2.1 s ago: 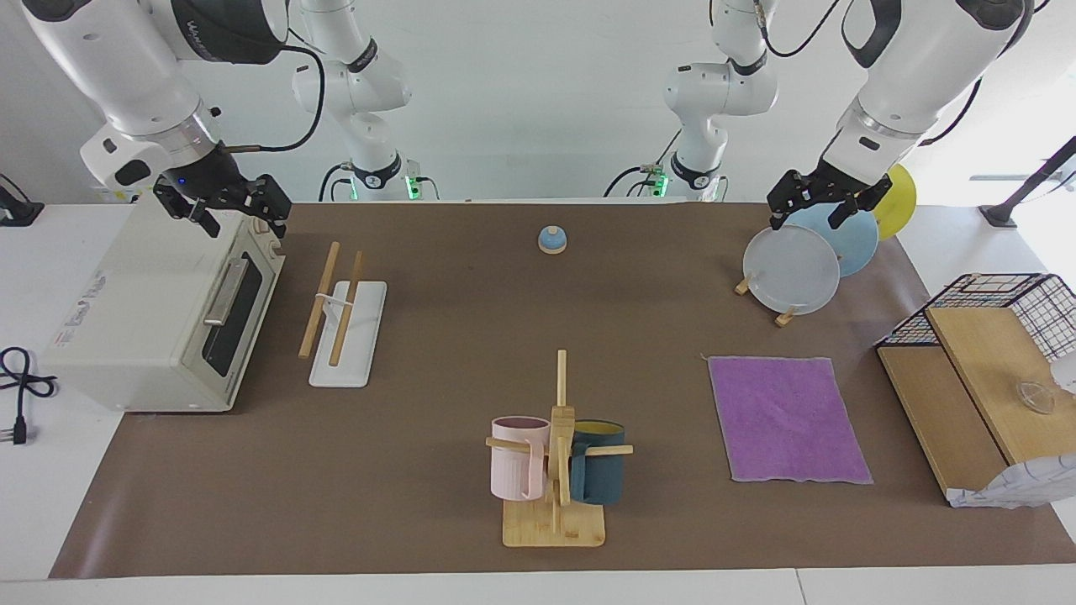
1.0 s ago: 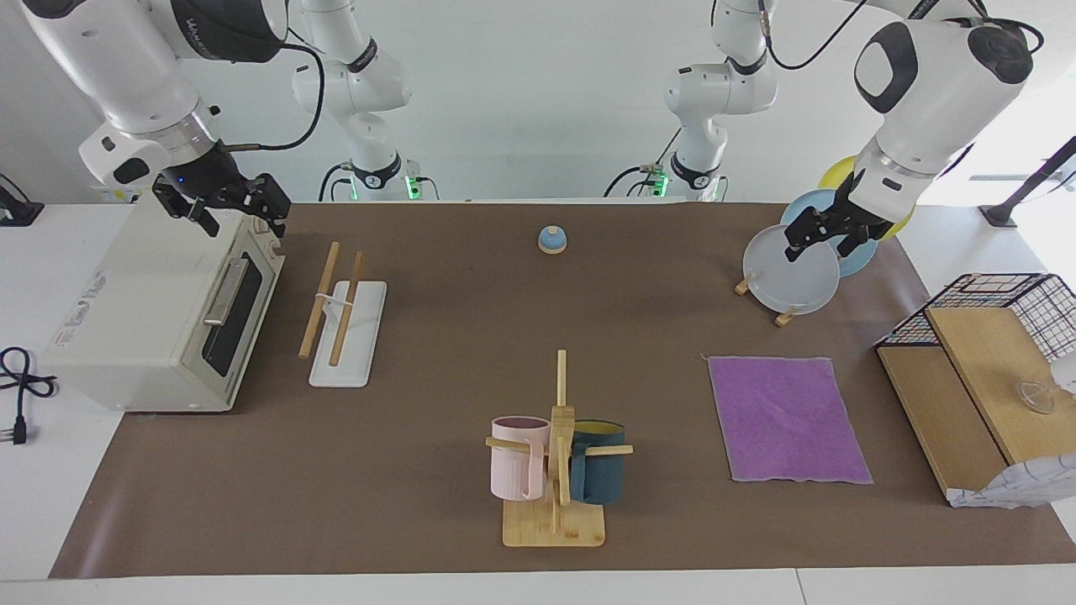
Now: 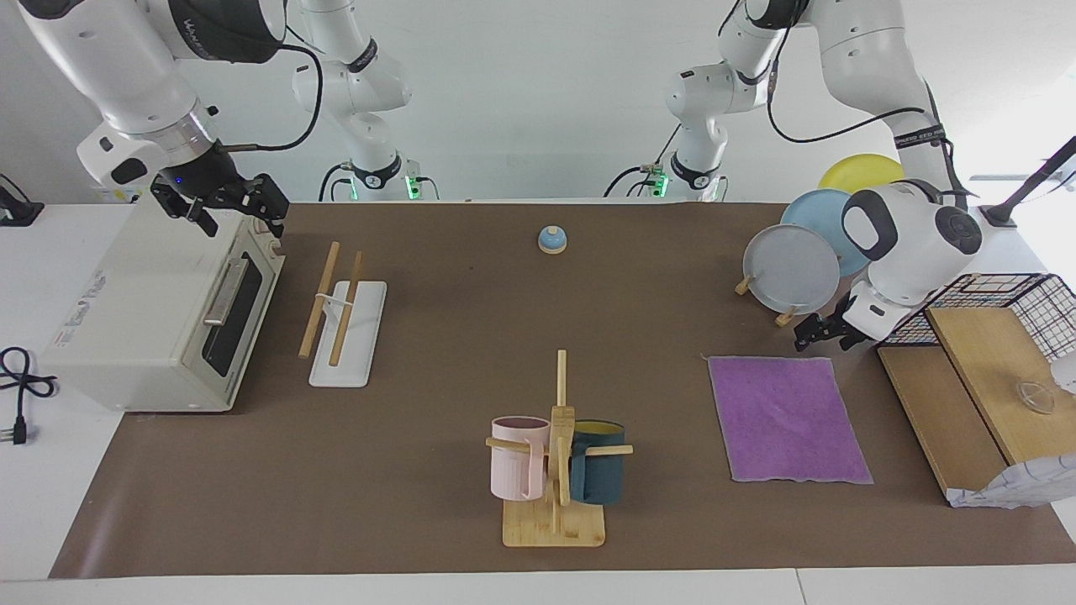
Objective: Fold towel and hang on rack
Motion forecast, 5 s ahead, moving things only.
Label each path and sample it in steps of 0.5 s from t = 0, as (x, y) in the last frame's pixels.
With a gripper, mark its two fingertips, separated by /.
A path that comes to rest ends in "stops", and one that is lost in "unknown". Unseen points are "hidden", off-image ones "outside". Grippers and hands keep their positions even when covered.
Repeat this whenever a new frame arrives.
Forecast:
purple and grey towel: (788, 418) (788, 418) (788, 418) (788, 418) (788, 418) (788, 418) (788, 419) (787, 422) (768, 420) (751, 414) (748, 411)
robot's left gripper: (802, 348)/(844, 346) (804, 361)/(844, 361) (803, 366)/(842, 367) (809, 368)/(838, 369) (812, 368)/(834, 369) (817, 369)/(825, 370) (823, 372)/(824, 372) (812, 379)/(813, 379) (771, 363)/(772, 364) (730, 350)/(731, 350) (726, 344)/(747, 349)

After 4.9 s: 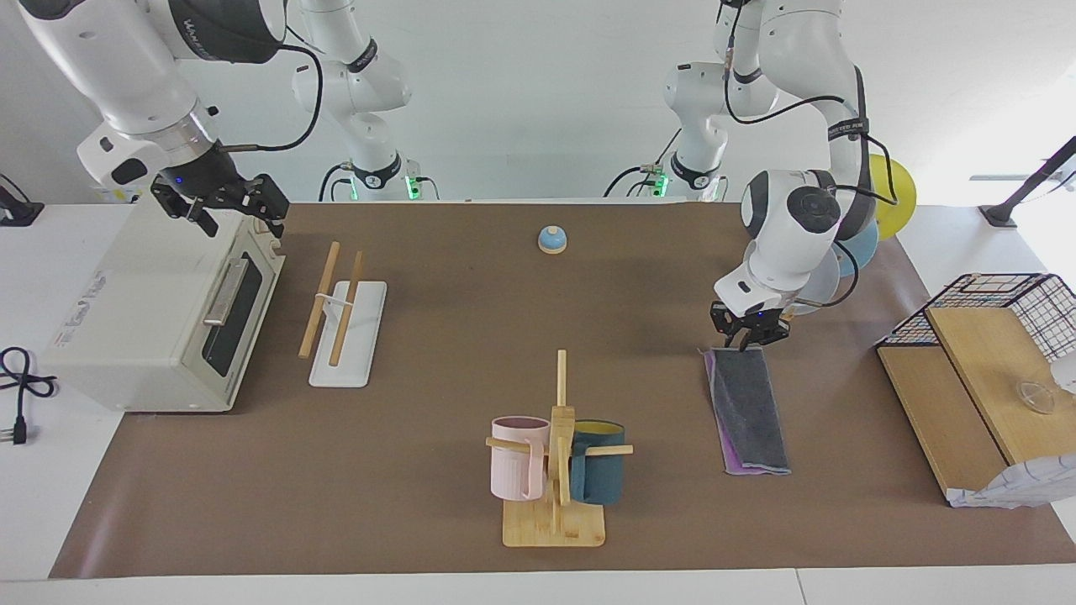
purple and grey towel: (748, 412) (746, 410) (746, 410) (746, 410) (746, 410) (746, 410) (746, 409) (751, 408) (735, 337) (676, 302) (581, 272)
robot's left gripper: (730, 346)/(742, 349) (742, 339)/(791, 349) (762, 367)/(807, 376) (746, 376)/(787, 385) (745, 376)/(778, 384) (750, 379)/(771, 383) (753, 380)/(755, 381) (761, 370)/(763, 370) (741, 329)/(742, 329) (677, 277)/(678, 276) (593, 253)/(594, 252)
robot's right gripper: (216, 232)/(277, 233) (216, 232)/(277, 233) (216, 232)/(277, 233) (216, 232)/(278, 233) (213, 232)/(274, 233) (204, 231)/(264, 234) (223, 232)/(285, 232) (240, 234)/(299, 231) (304, 246)/(356, 245) (390, 231)/(423, 244) (475, 207)/(479, 239)

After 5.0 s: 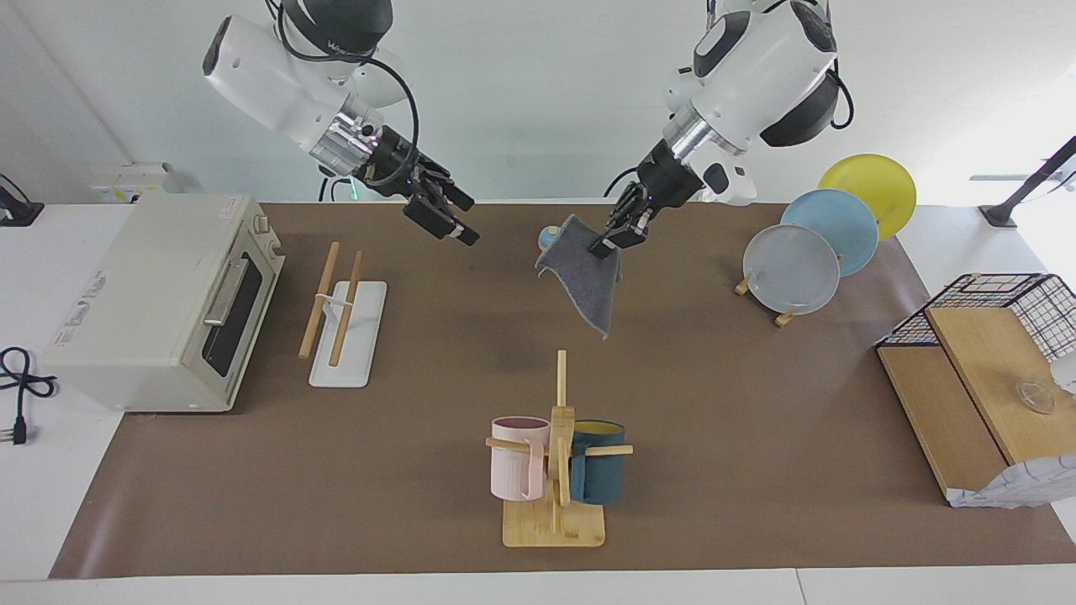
purple and grey towel: (583, 272) (550, 264) (537, 262) (541, 264) (552, 262) (553, 262) (525, 280) (488, 285) (444, 293) (415, 299) (386, 306)
robot's left gripper: (598, 255)/(598, 254) (556, 243)/(556, 242) (551, 242)/(550, 240) (551, 242)/(551, 240) (551, 241)/(551, 240) (551, 242)/(550, 239) (558, 250)/(550, 220) (576, 263)/(566, 226) (633, 282)/(637, 254) (704, 287)/(721, 268) (754, 278)/(796, 268)
robot's right gripper: (470, 209)/(475, 240) (511, 205)/(514, 239) (516, 210)/(517, 243) (527, 217)/(533, 241) (532, 233)/(533, 234) (532, 233)/(533, 233) (525, 234)/(525, 235) (470, 253)/(470, 253) (419, 266)/(420, 265) (390, 272)/(390, 271) (353, 281)/(355, 281)

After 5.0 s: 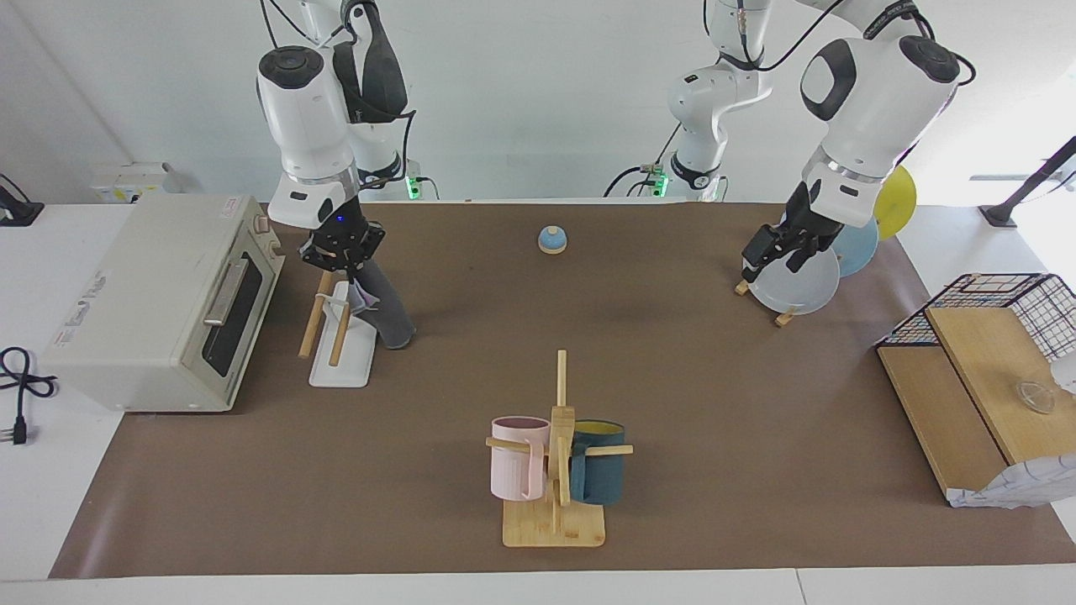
purple and grey towel: (383, 306) (413, 306) (363, 320) (364, 321) (362, 318) (350, 311) (339, 307) (339, 311) (346, 313) stops
robot's left gripper: (749, 280)/(789, 269) (786, 260)/(840, 252) (769, 254)/(824, 249) (763, 245)/(817, 242) stops
robot's right gripper: (353, 281)/(354, 280) (401, 280)/(401, 280) (342, 292)/(342, 292) (339, 293)/(340, 292) (336, 289)/(336, 289) (304, 287)/(305, 286) (283, 285)/(284, 285) (284, 286)/(290, 282) (266, 289)/(312, 262) (248, 255)/(309, 239) (229, 213)/(292, 212)

